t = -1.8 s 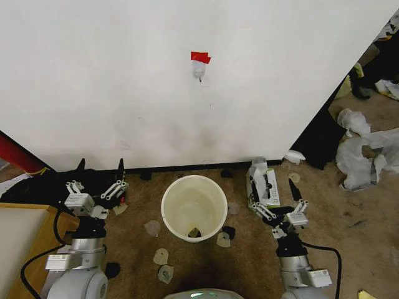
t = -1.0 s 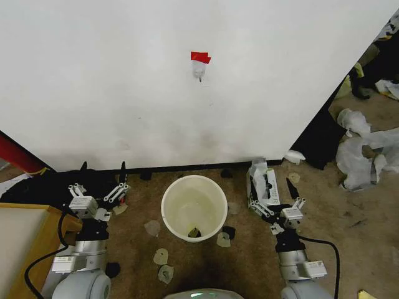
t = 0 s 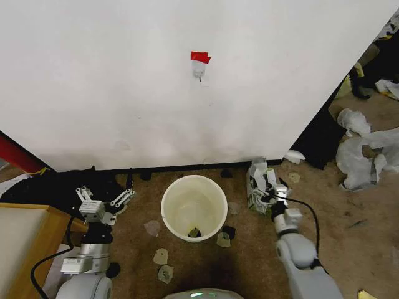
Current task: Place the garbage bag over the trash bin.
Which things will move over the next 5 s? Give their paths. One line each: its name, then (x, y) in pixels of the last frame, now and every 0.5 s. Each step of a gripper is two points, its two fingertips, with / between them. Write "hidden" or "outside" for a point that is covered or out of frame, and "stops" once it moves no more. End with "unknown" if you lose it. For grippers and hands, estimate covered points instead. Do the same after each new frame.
white drawstring garbage bag: (259, 179) (259, 179) (259, 179) (259, 179) (259, 179) (259, 179) (259, 179) (259, 177) (258, 166) (257, 148) (256, 130)
robot's left gripper: (95, 166)/(130, 168) (100, 166)/(132, 168) (100, 166)/(132, 168) (102, 167)/(133, 169) (102, 168)/(134, 170) (103, 168)/(135, 170) (103, 167)/(134, 170) (104, 169)/(134, 172) (103, 171)/(133, 173) (103, 173)/(134, 175) (106, 176)/(134, 177)
robot's right gripper: (279, 177)/(256, 177) (259, 172)/(239, 175) (258, 174)/(239, 176) (255, 173)/(236, 175) (258, 173)/(239, 177) (257, 174)/(243, 177) (254, 177)/(251, 177) (257, 176)/(257, 176) (268, 155)/(268, 155) (273, 124)/(273, 124) (274, 90)/(274, 90)

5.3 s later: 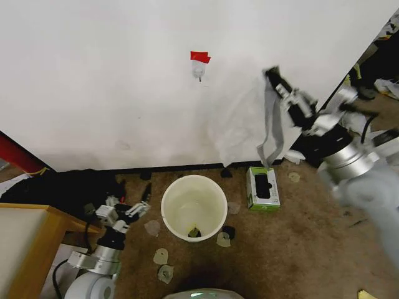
white drawstring garbage bag: (246, 123) (256, 92) (286, 103) (288, 115) (262, 119) (249, 134) (246, 136) (246, 138) (243, 143) (248, 145) (251, 155)
robot's left gripper: (125, 179)/(149, 182) (152, 172)/(168, 177) (166, 173)/(174, 181) (182, 179)/(189, 189) (177, 178)/(183, 185) (179, 170)/(182, 176) (186, 172)/(190, 181) (191, 171)/(194, 174) (180, 174)/(180, 174) (172, 179)/(172, 179) (165, 177)/(165, 177)
robot's right gripper: (276, 69)/(276, 69) (335, 10)/(336, 10) outside (352, 60)/(352, 61) (329, 63)/(329, 63) (311, 82)/(311, 82) (301, 87)/(301, 87) (299, 90)/(299, 90) (305, 89)/(305, 89) (313, 90)/(314, 90) (314, 116)/(314, 116)

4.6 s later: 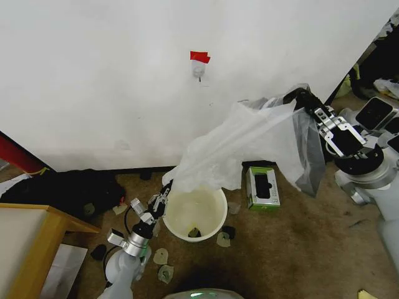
white drawstring garbage bag: (249, 145) (252, 157) (252, 165) (250, 163) (250, 162) (252, 164) (255, 166) (274, 158) (288, 152) (279, 161) (276, 169)
robot's left gripper: (170, 178)/(170, 178) (164, 177)/(164, 177) (157, 172)/(158, 172) (153, 173)/(153, 173) (155, 177)/(155, 177) (158, 177)/(159, 177) (153, 180)/(164, 182) (158, 194)/(174, 207) (140, 153)/(163, 154) (156, 168)/(184, 168) (165, 172)/(194, 173)
robot's right gripper: (314, 93)/(314, 93) (321, 120)/(321, 120) (342, 138)/(342, 138) (373, 107)/(373, 107) outside (373, 73)/(374, 73) (384, 45)/(384, 45) (394, 11)/(394, 11) (343, 43)/(343, 43) (316, 64)/(316, 64) (274, 94)/(274, 94)

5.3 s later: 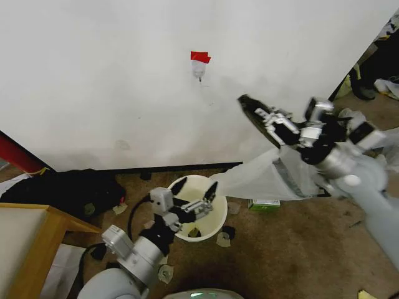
white drawstring garbage bag: (273, 174) (249, 173) (236, 176) (233, 176) (233, 176) (233, 178) (230, 172) (220, 158) (227, 175) (226, 187) (229, 185)
robot's left gripper: (190, 178)/(218, 182) (187, 172)/(216, 177) (205, 178)/(235, 187) (217, 172)/(248, 184) (213, 170)/(242, 181) (215, 171)/(233, 178) (218, 170)/(221, 171) (203, 147)/(203, 147) (210, 171)/(210, 171) (210, 184)/(210, 184) (216, 187)/(216, 188)
robot's right gripper: (246, 97)/(246, 97) (206, 98)/(206, 98) (186, 112)/(186, 112) (180, 114)/(180, 114) (179, 116)/(179, 117) (178, 117)/(178, 118) (185, 106)/(185, 106) (211, 94)/(211, 94) (257, 86)/(257, 89) (253, 96)/(241, 102) (260, 112)/(251, 132)

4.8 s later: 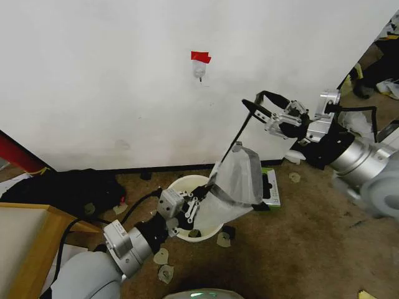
white drawstring garbage bag: (229, 186) (229, 183) (228, 181) (230, 174) (232, 170) (232, 171) (231, 171) (231, 172) (229, 173) (224, 173) (219, 173)
robot's left gripper: (213, 187)/(213, 187) (214, 183)/(214, 183) (209, 183)/(209, 183) (214, 172)/(214, 172) (216, 171)/(216, 171) (212, 171)/(212, 171) (203, 166)/(215, 175) (171, 153)/(201, 167) (176, 152)/(208, 171) (163, 138)/(191, 153) (146, 105)/(172, 124)
robot's right gripper: (270, 90)/(254, 98) (285, 122)/(290, 153) (281, 136)/(278, 156) (261, 158)/(254, 166) (254, 154)/(252, 157) (259, 158)/(259, 158) (275, 124)/(275, 124) (268, 131)/(268, 132) (255, 141)/(255, 141) (253, 141)/(252, 141) (246, 143)/(246, 143)

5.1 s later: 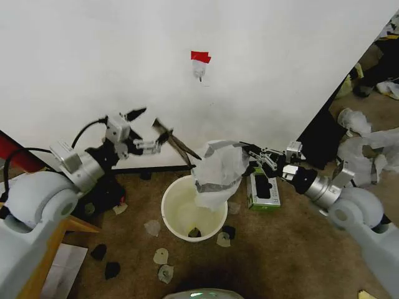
white drawstring garbage bag: (218, 173) (212, 171) (206, 169) (201, 173) (198, 185) (195, 190) (194, 189) (193, 193) (192, 198) (190, 199) (183, 200)
robot's left gripper: (147, 114)/(171, 135) (156, 131)/(175, 156) (157, 107)/(187, 133) (168, 133)/(192, 156) (168, 151)/(188, 174) (172, 166)/(187, 187) (164, 174)/(169, 181) (167, 181)/(167, 181) (164, 174)/(164, 174) (162, 168)/(162, 168) (152, 170)/(152, 170)
robot's right gripper: (245, 141)/(245, 141) (237, 132)/(236, 132) (232, 137)/(232, 137) (226, 143)/(226, 144) (223, 155)/(223, 155) (206, 161)/(206, 161) (218, 166)/(218, 166) (231, 192)/(231, 192) (219, 200)/(219, 201) (215, 206)/(215, 206) (203, 206)/(203, 206)

